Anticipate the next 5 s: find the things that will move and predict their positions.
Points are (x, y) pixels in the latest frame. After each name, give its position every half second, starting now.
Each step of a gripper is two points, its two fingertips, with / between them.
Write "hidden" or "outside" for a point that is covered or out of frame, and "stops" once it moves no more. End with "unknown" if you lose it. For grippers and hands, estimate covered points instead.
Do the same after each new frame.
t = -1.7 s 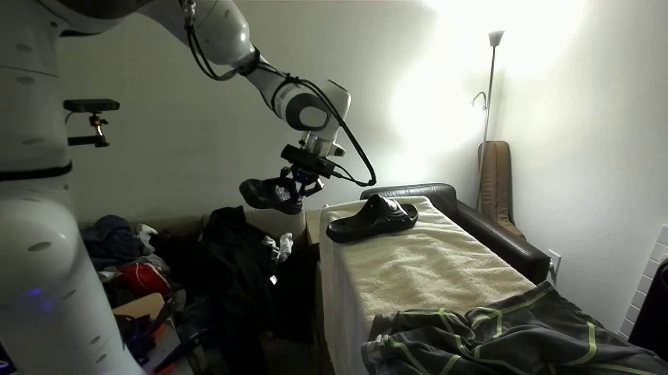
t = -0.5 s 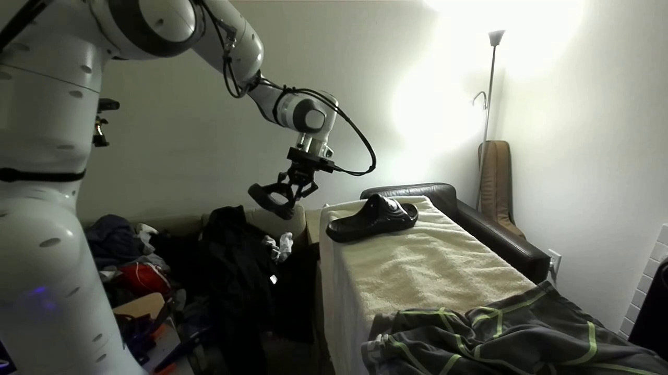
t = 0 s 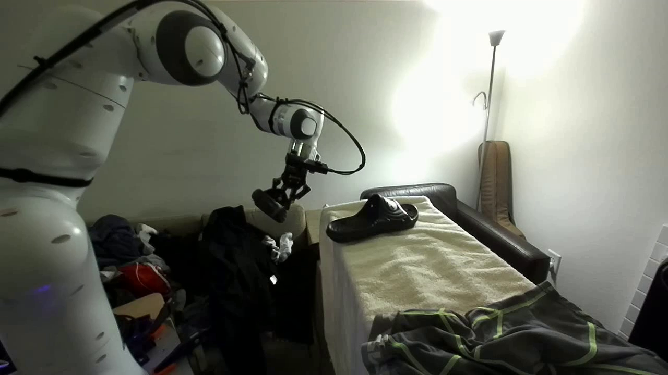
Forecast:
gripper: (286, 210)/(284, 210) (280, 211)/(279, 211) (277, 211)/(275, 211) (276, 210)/(274, 210) (275, 207)/(273, 207) (274, 207)/(272, 208) (274, 208)/(272, 208) (275, 207)/(274, 208) (276, 205)/(275, 206) (271, 198)/(270, 199) (269, 193)/(268, 194)

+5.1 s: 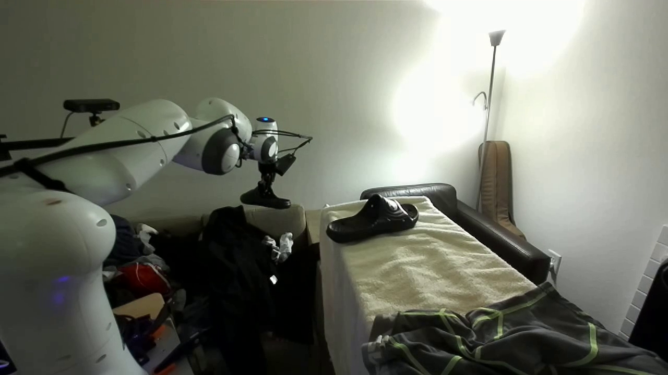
black slide sandal: (265, 198) (265, 198) (268, 215) (278, 259) stops
gripper: (269, 192)/(268, 193) (269, 192)/(268, 193) (270, 192)/(267, 195) (276, 187)/(269, 195) (286, 182)/(274, 191) (287, 183)/(273, 190) (274, 190)/(259, 195) (265, 191)/(250, 196) (241, 203)/(224, 210) (234, 202)/(217, 212) (242, 192)/(225, 202)

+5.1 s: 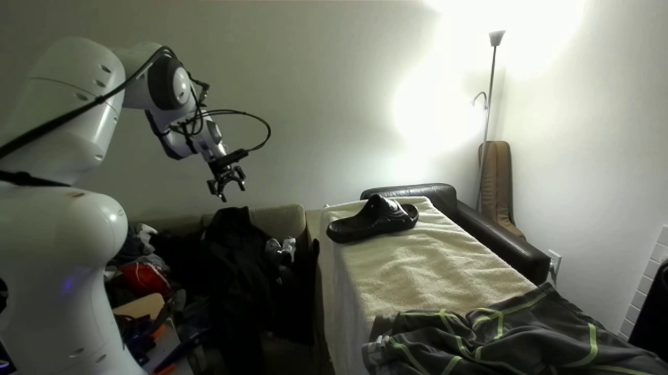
gripper: (243, 191)/(226, 201) (254, 185)/(236, 197) (255, 185)/(236, 196) (264, 178)/(247, 191) (265, 170)/(248, 184) (262, 171)/(244, 185) (262, 171)/(244, 185) (261, 171)/(243, 185) (250, 182)/(232, 194) (243, 199)/(225, 210) (244, 198)/(226, 211)

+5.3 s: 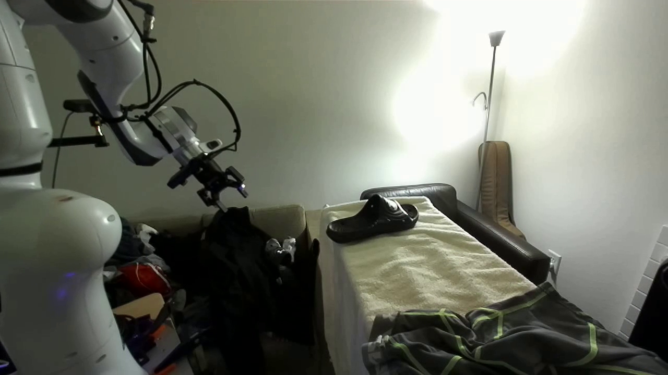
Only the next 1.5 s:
gripper: (246, 197)/(227, 211) (249, 206)/(230, 217) (249, 216)/(231, 222) (249, 217)/(232, 222)

